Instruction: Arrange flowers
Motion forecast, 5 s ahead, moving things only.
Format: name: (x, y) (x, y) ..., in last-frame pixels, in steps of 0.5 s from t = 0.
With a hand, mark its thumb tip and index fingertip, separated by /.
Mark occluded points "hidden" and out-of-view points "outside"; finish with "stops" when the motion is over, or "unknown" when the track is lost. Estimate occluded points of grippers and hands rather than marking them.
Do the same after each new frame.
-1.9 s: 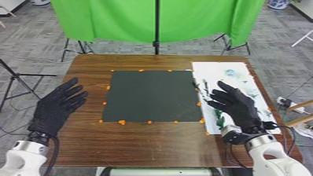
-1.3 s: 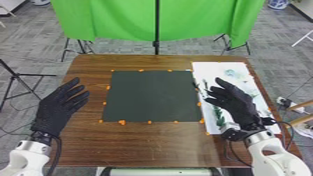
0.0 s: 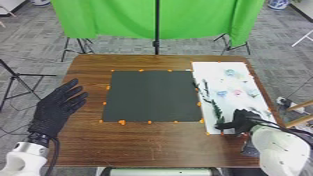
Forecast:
green fern leaf: (218, 114) (218, 114) (218, 114) (218, 114) (218, 113) (217, 112) (210, 103) (199, 89) (189, 75) (153, 93) (131, 104)
left robot hand: (77, 80)/(82, 88) (77, 81)/(82, 88) (77, 81)/(82, 89) (77, 82)/(83, 89) (78, 82)/(83, 89) (79, 82)/(84, 89) (76, 81)/(81, 88) (71, 79)/(76, 87) (67, 78)/(71, 85) (61, 86)/(67, 93) (64, 88)/(69, 95)
right robot hand: (216, 127)/(235, 113) (215, 123)/(231, 110) (214, 120)/(228, 108) (213, 119)/(226, 108) (214, 120)/(223, 111) (219, 120)/(222, 113) (213, 112)/(214, 106) (201, 98)/(201, 92) (189, 84)/(189, 77) (156, 101)/(155, 93) (133, 112)/(132, 105)

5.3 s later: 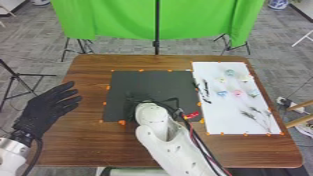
olive branching sprig: (258, 117) (258, 117) (258, 117) hidden (258, 117) (258, 117) (258, 117) (228, 96) (181, 85) (151, 101) (149, 106)
left robot hand: (73, 83)/(77, 91) (75, 83)/(79, 91) (63, 85)/(68, 92) (58, 89)/(63, 96) (56, 88)/(62, 96) (56, 89)/(62, 96) (57, 89)/(62, 97) (55, 90)/(60, 97) (55, 90)/(61, 97) (60, 90)/(65, 97) (62, 90)/(67, 97)
right robot hand: (129, 115)/(129, 109) (121, 115)/(123, 106) (135, 94)/(142, 88) (211, 75)/(221, 80) (259, 110)/(275, 109) (260, 124)/(269, 120) (262, 126)/(261, 121) (230, 104)/(233, 99) (184, 93)/(186, 87) (155, 107)/(155, 100) (151, 112)/(150, 105)

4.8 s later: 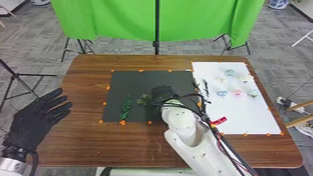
right robot hand: (154, 110)/(153, 103) (148, 114)/(148, 107) (146, 110)/(150, 102) (148, 92)/(156, 89) (149, 75)/(163, 76) (190, 86)/(202, 81) (199, 93)/(210, 85) (198, 93)/(208, 85) (199, 92)/(209, 84) (198, 89)/(208, 80) (196, 89)/(203, 80)

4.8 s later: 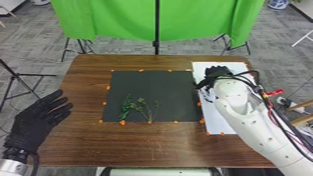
dark green forked sprig: (202, 91) (200, 91) (198, 92) (194, 92) (184, 96) (177, 103) (176, 105) (176, 105) (175, 106) (173, 108) (172, 108)
right robot hand: (196, 88)/(205, 78) (196, 92)/(200, 83) (194, 95)/(195, 87) (190, 91)/(193, 84) (182, 90)/(187, 83) (174, 102)/(178, 95) (173, 108)/(175, 100) (175, 107)/(178, 99) (175, 108)/(178, 100) (173, 109)/(177, 102) (172, 110)/(177, 101)

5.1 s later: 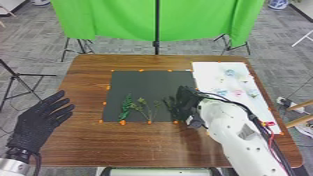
light blue flower: (222, 94) (222, 94) (222, 94) (222, 94) (222, 94) (222, 94) hidden hidden hidden hidden (145, 76)
left robot hand: (64, 92)/(69, 100) (64, 92)/(69, 100) (63, 92)/(69, 100) (63, 92)/(68, 100) (63, 92)/(68, 100) (63, 92)/(68, 100) (63, 93)/(68, 100) (63, 93)/(68, 100) (63, 93)/(68, 100) (54, 87)/(60, 94) (46, 72)/(52, 81)
right robot hand: (172, 110)/(177, 101) (180, 109)/(183, 99) (189, 108)/(188, 100) (186, 111)/(184, 103) (178, 114)/(176, 105) (176, 113)/(174, 103) (199, 95)/(197, 88) (218, 93)/(224, 80) (218, 97)/(220, 89) (198, 89)/(200, 81) (140, 84)/(138, 74)

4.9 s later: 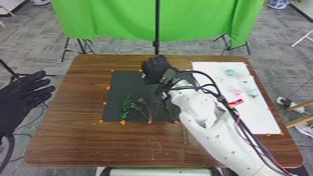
light blue flower: (145, 76) hidden hidden hidden (117, 107) stops
pink flower: (238, 93) (238, 93) (238, 93) (238, 93) (238, 93) (238, 93) (238, 93) (235, 92) (218, 81) (174, 70) (133, 73)
left robot hand: (44, 73)/(49, 81) (56, 70)/(61, 78) (59, 72)/(64, 80) (55, 78)/(61, 85) (52, 83)/(58, 91) (51, 86)/(56, 93) (52, 86)/(57, 94) (52, 86)/(58, 94) (53, 87)/(58, 95) (58, 87)/(64, 94) (66, 84)/(71, 91)
right robot hand: (145, 81)/(143, 71) (118, 95)/(116, 87) (128, 93)/(127, 83) (163, 80)/(165, 68) (198, 66)/(202, 52) (225, 76)/(231, 62) (241, 97)/(247, 85) (236, 96)/(240, 88) (221, 83)/(224, 77) (177, 73)/(178, 65) (137, 75)/(133, 66)

